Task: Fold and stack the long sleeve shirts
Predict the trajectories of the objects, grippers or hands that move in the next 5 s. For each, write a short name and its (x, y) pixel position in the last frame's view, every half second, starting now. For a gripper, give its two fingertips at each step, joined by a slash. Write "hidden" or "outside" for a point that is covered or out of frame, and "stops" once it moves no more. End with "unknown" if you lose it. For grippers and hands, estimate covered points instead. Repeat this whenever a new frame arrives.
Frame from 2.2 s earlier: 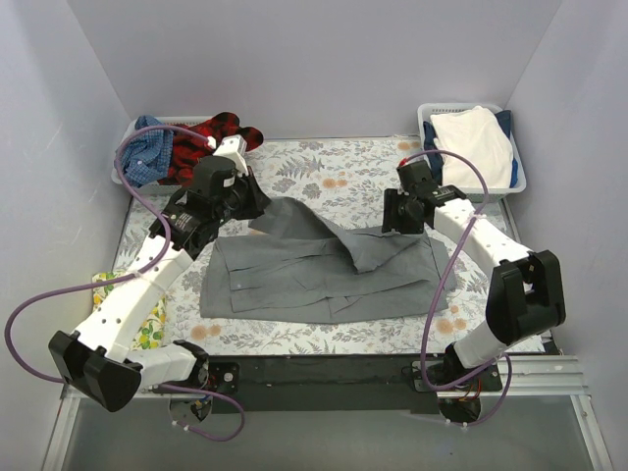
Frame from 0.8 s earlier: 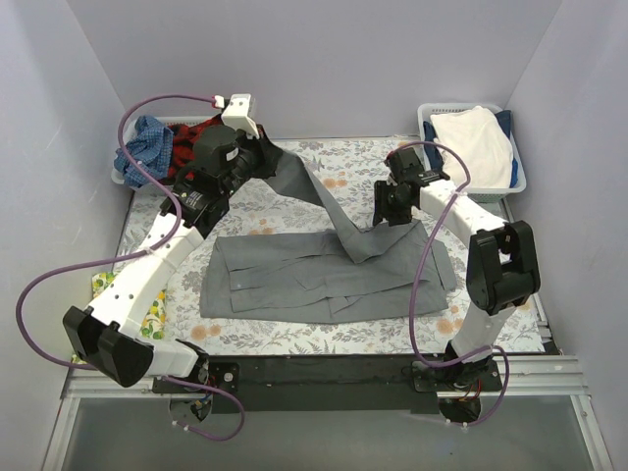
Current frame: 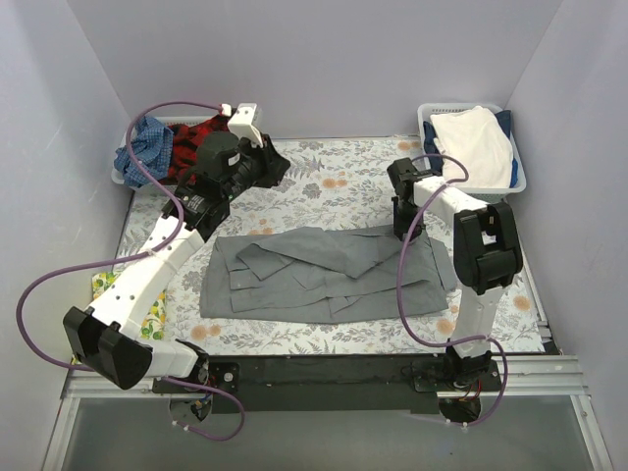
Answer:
robot's left gripper: (286, 161)/(290, 161) (266, 230)/(287, 228) (238, 252)/(264, 241) (237, 256)/(261, 243) (234, 248)/(256, 233) (241, 251)/(257, 240) (248, 241)/(249, 240) (262, 223)/(264, 222) (258, 241)/(263, 241) (264, 267)/(268, 266) (264, 268)/(268, 267)
robot's right gripper: (403, 239)/(410, 239) (422, 252)/(422, 252) (420, 250)/(420, 250) (419, 247)/(419, 247) (419, 246)/(419, 246) (419, 246)/(419, 246) (418, 246)/(418, 246) (401, 232)/(401, 232) (351, 232)/(354, 232) (342, 244)/(349, 243) (333, 248)/(344, 244)

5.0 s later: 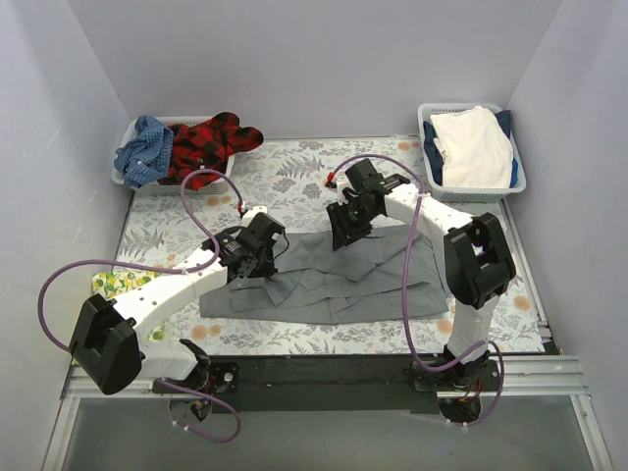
robot's left gripper: (264, 269)/(268, 268) (261, 262)/(265, 261) (251, 243)/(259, 241) (237, 277)/(266, 268) (263, 293)/(280, 291) (274, 292)/(276, 291) (264, 255)/(265, 255) (253, 275)/(271, 272) (263, 289)/(284, 286) (273, 287)/(275, 286) (258, 239)/(260, 238)
robot's right gripper: (333, 248)/(343, 244) (336, 255)/(337, 255) (351, 261)/(351, 261) (376, 305)/(376, 305) (376, 302)/(376, 302) (376, 300)/(376, 300) (371, 295)/(373, 294) (364, 290)/(372, 287) (364, 289)/(372, 286) (364, 286)/(372, 283) (376, 267)/(385, 265)

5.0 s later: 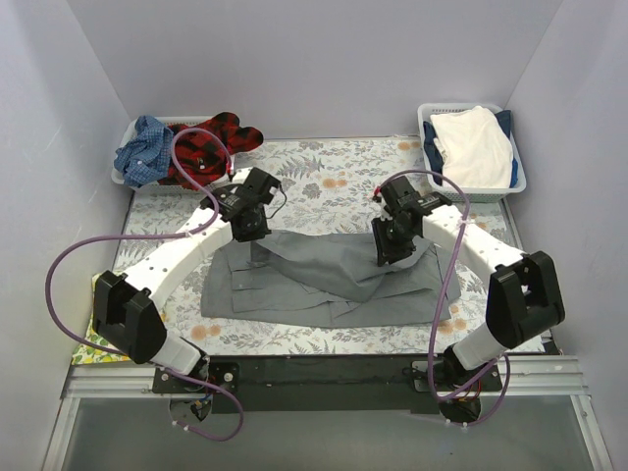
robot's left gripper: (253, 235)/(255, 234) (242, 212)/(244, 212) (238, 221)/(240, 220) (228, 220)/(231, 220) (222, 249)/(229, 247) (209, 247)/(237, 237) (228, 258)/(253, 248) (225, 257)/(251, 246) (234, 261)/(243, 257) (231, 252)/(233, 251) (218, 262)/(221, 261)
robot's right gripper: (379, 263)/(388, 261) (390, 245)/(399, 245) (382, 253)/(389, 253) (377, 245)/(383, 245) stops

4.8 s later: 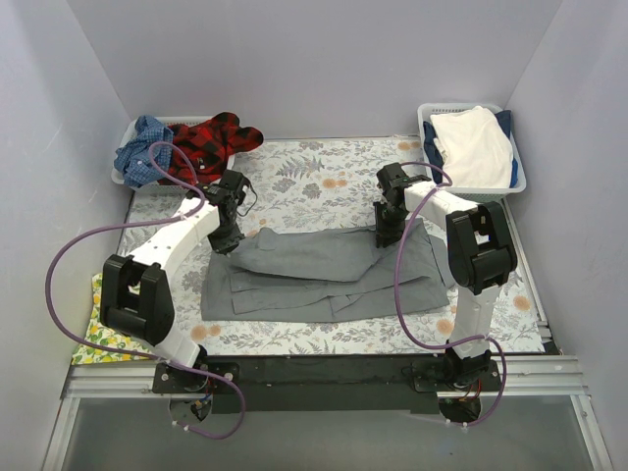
robot's left gripper: (224, 252)/(226, 252) (202, 276)/(222, 269) (224, 252)/(244, 242) (240, 253)/(245, 251) (231, 250)/(233, 249) (227, 251)/(241, 246) (235, 254)/(238, 253) (221, 251)/(225, 249) (218, 229)/(243, 221) (315, 227)/(340, 232) (357, 238)/(378, 250)
robot's right gripper: (378, 245)/(383, 245) (379, 245)/(384, 245) (379, 245)/(384, 245) (380, 245)/(384, 245) (380, 245)/(384, 245) (380, 245)/(384, 245) (380, 245)/(384, 245) (380, 245)/(384, 245) (384, 227)/(397, 227) (429, 226)/(443, 230) (450, 234)/(462, 240)

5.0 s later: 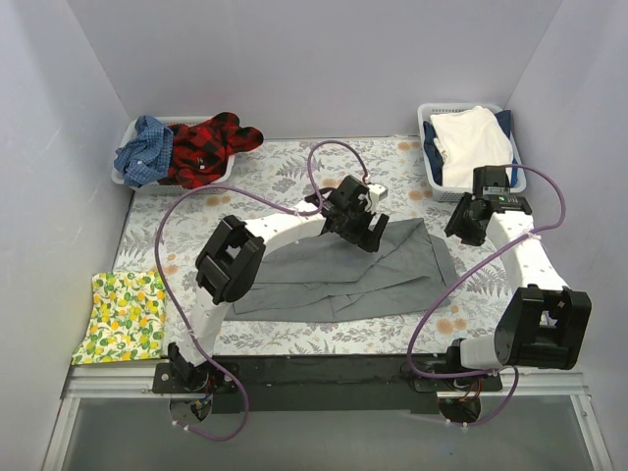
grey long sleeve shirt: (330, 275) (319, 258) (308, 244) (295, 234) (286, 227) (288, 229) (306, 240) (328, 244) stops
robot's left gripper: (356, 237)/(377, 249) (354, 232)/(377, 245) (297, 191)/(322, 192) (283, 173)/(312, 169) (217, 145)/(249, 131) (216, 150)/(247, 136) (218, 170)/(250, 157) (241, 234)/(273, 224) (256, 300)/(286, 289) (268, 314)/(296, 300) (277, 314)/(302, 303)
robot's right gripper: (449, 234)/(462, 240) (449, 235)/(462, 241) (442, 236)/(454, 241) (355, 229)/(367, 226) (278, 267)/(286, 259) (273, 281)/(280, 273) (319, 289)/(327, 281) (358, 283)/(371, 279) (360, 290)/(377, 288) (364, 313)/(383, 316) (357, 308)/(374, 314)

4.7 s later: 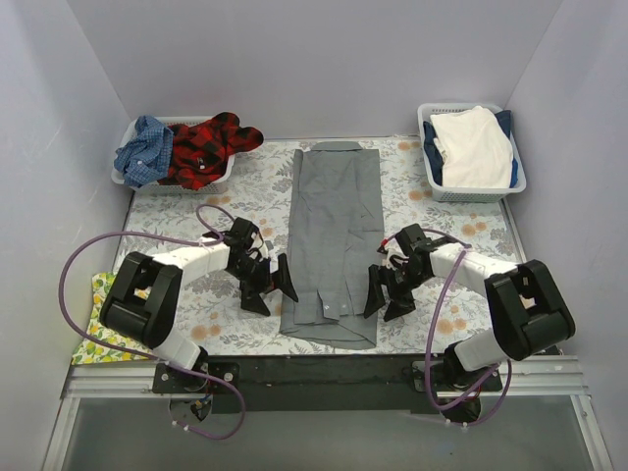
grey long sleeve shirt: (333, 245) (333, 245) (333, 244) (336, 251) (339, 249) (341, 236) (346, 222) (345, 217) (346, 217) (348, 213) (351, 210)
robot's left gripper: (270, 313)/(298, 300) (279, 314)/(301, 305) (288, 310)/(290, 309) (287, 307)/(289, 307) (283, 311)/(284, 311) (290, 265)/(292, 265) (303, 233)/(305, 232) (289, 212)/(312, 207) (271, 247)/(293, 245) (288, 266)/(305, 266) (306, 225)/(324, 225)
robot's right gripper: (364, 314)/(383, 318) (357, 307)/(371, 313) (366, 307)/(366, 307) (368, 308)/(368, 308) (371, 327)/(371, 327) (369, 287)/(369, 287) (372, 262)/(372, 262) (372, 234)/(380, 240) (352, 255)/(365, 254) (346, 284)/(358, 281) (352, 241)/(365, 239)

